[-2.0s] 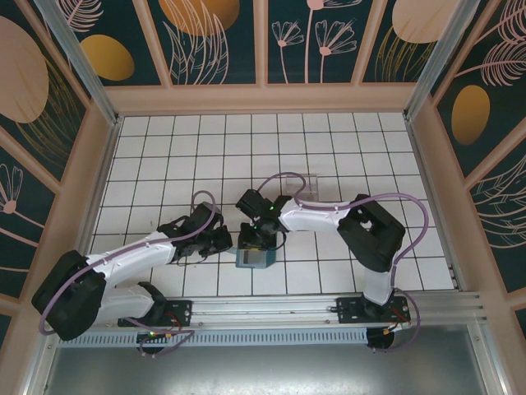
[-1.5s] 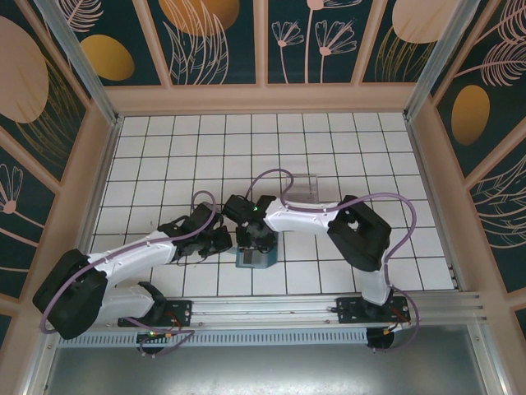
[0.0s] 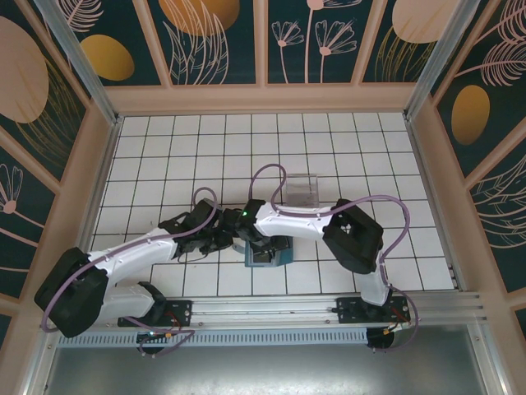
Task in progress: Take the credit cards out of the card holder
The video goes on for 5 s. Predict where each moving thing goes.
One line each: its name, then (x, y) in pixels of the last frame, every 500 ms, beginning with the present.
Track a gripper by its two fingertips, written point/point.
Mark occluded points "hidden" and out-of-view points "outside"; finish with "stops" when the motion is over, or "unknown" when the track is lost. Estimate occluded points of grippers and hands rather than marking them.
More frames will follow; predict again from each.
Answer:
robot's left gripper: (220, 236)/(221, 236) (228, 229)/(228, 228) (234, 224)/(235, 224) (243, 228)/(243, 228) (245, 230)/(245, 230) (248, 233)/(248, 233) (248, 241)/(249, 241) (246, 245)/(246, 245) stops
robot's right gripper: (269, 249)/(283, 244) (282, 250)/(297, 245) (291, 254)/(306, 251) (289, 250)/(305, 247) (276, 240)/(290, 239) (268, 237)/(276, 239) (265, 242)/(271, 243) (267, 245)/(273, 246) (270, 248)/(276, 249) (267, 247)/(273, 248) (265, 247)/(271, 248)

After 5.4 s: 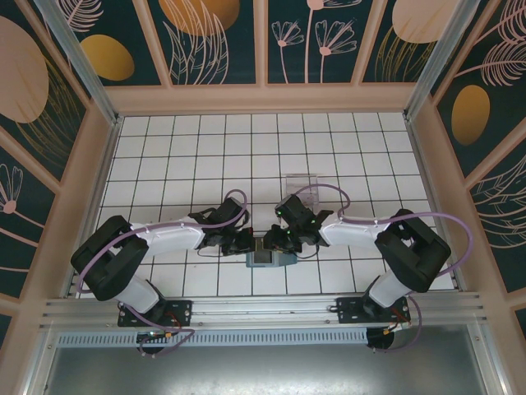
black credit card: (263, 250) (263, 250) (265, 250) (266, 250) (268, 250) (268, 250) (268, 250) (268, 250) (268, 250) (269, 250) (274, 249)
robot's right gripper: (265, 247)/(271, 248) (263, 247)/(269, 248) (262, 248)/(268, 249) (266, 248)/(273, 249) (270, 246)/(278, 247) (275, 247)/(281, 248) (273, 246)/(278, 247) (273, 248)/(278, 249) (271, 249)/(275, 250) (274, 249)/(276, 249) (278, 247)/(280, 248)

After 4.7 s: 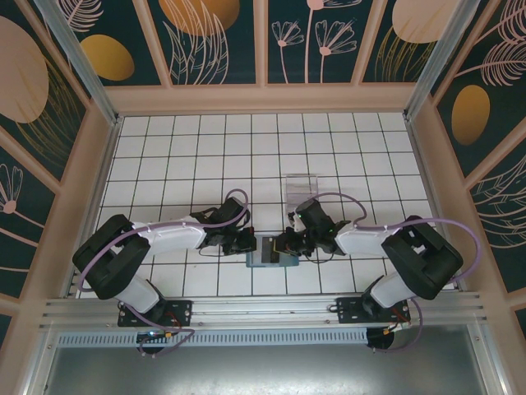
black credit card: (270, 250) (276, 249) (281, 246) (283, 238) (287, 216) (296, 202) (301, 193) (300, 183) stops
robot's right gripper: (275, 248)/(277, 249) (279, 247)/(281, 248) (287, 246)/(288, 246) (288, 241)/(289, 241) (292, 214)/(292, 214) (299, 196)/(299, 196) (299, 193)/(299, 192) (304, 181)/(304, 181) (302, 183)/(302, 183) (304, 185)/(304, 185) (307, 182)/(307, 182)

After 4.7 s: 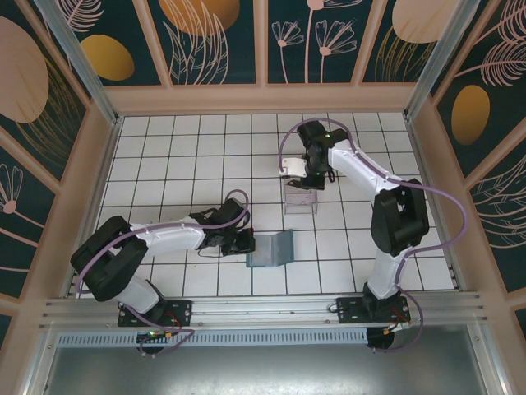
robot's left gripper: (245, 244)/(245, 244) (245, 244)/(245, 244) (245, 244)/(245, 244) (245, 244)/(245, 244) (245, 244)/(245, 244) (245, 244)/(245, 244) (241, 239)/(243, 238) (239, 236)/(239, 236) (233, 245)/(233, 244) stops
robot's right gripper: (306, 182)/(306, 182) (308, 184)/(308, 184) (305, 186)/(305, 181) (304, 183)/(304, 174) (294, 165)/(300, 157) (287, 166)/(294, 165) (281, 189)/(288, 190) (258, 219)/(265, 221) (251, 239)/(258, 240) (249, 250)/(255, 250) (252, 250)/(257, 250)

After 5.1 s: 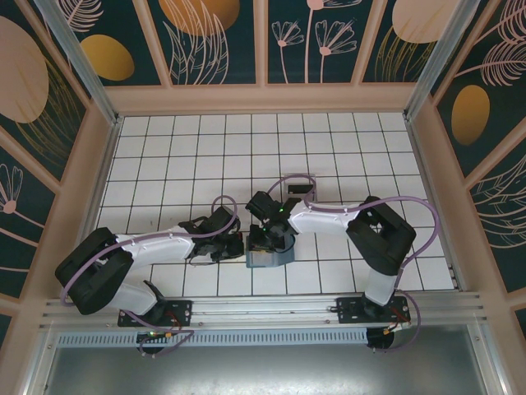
robot's left gripper: (233, 247)/(233, 247) (233, 247)/(233, 247) (233, 248)/(233, 247) (233, 248)/(233, 248) (233, 247)/(233, 247) (239, 239)/(239, 239) (244, 232)/(244, 232) (244, 234)/(245, 234) (246, 237)/(246, 237) (248, 241)/(248, 241) (246, 244)/(247, 244)
robot's right gripper: (253, 250)/(258, 250) (257, 248)/(267, 248) (261, 245)/(273, 244) (264, 243)/(279, 241) (273, 245)/(288, 243) (287, 250)/(301, 248) (291, 250)/(305, 249) (280, 238)/(292, 238) (269, 243)/(275, 244) (266, 242)/(271, 243) (265, 245)/(270, 246)

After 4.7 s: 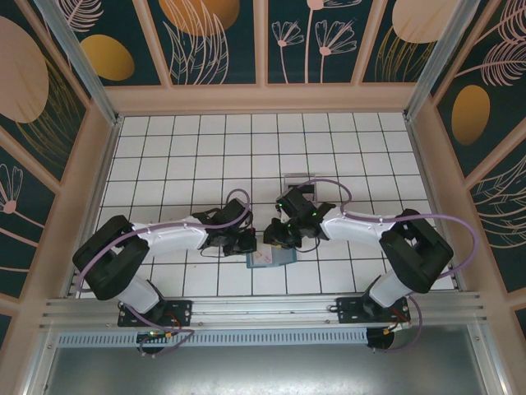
pale pink patterned credit card: (262, 251) (264, 251) (267, 251) (268, 251) (268, 251) (267, 251) (266, 251) (268, 250) (269, 249) (274, 246) (283, 234)
robot's right gripper: (265, 242)/(270, 243) (265, 246)/(270, 247) (268, 246)/(273, 247) (272, 246)/(278, 247) (274, 248)/(279, 249) (272, 249)/(277, 250) (271, 249)/(275, 250) (268, 249)/(272, 250) (271, 247)/(273, 248) (278, 244)/(279, 245) (285, 233)/(286, 233)

